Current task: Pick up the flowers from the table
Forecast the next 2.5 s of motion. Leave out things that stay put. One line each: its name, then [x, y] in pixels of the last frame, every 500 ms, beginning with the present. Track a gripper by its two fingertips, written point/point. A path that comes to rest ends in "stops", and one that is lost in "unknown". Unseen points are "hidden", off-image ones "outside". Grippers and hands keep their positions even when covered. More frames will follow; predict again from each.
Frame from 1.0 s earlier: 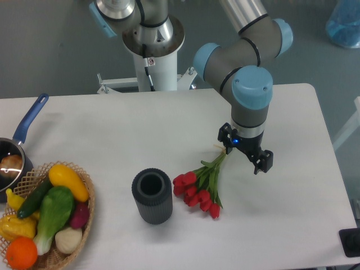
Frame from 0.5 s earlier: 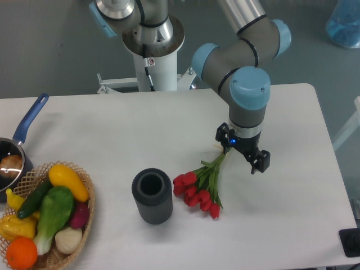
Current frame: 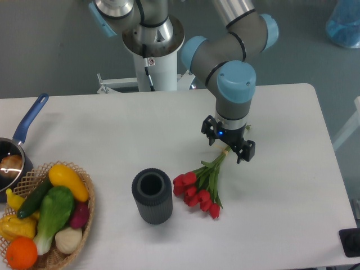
red tulip bouquet: [208, 178] [208, 178] [208, 178] [209, 178] [219, 178] [231, 175]
gripper: [237, 159]/[213, 141] [222, 166]/[197, 151] [222, 177]/[198, 162] [207, 176]/[204, 174] [217, 175]/[217, 175] [237, 167]/[237, 167]

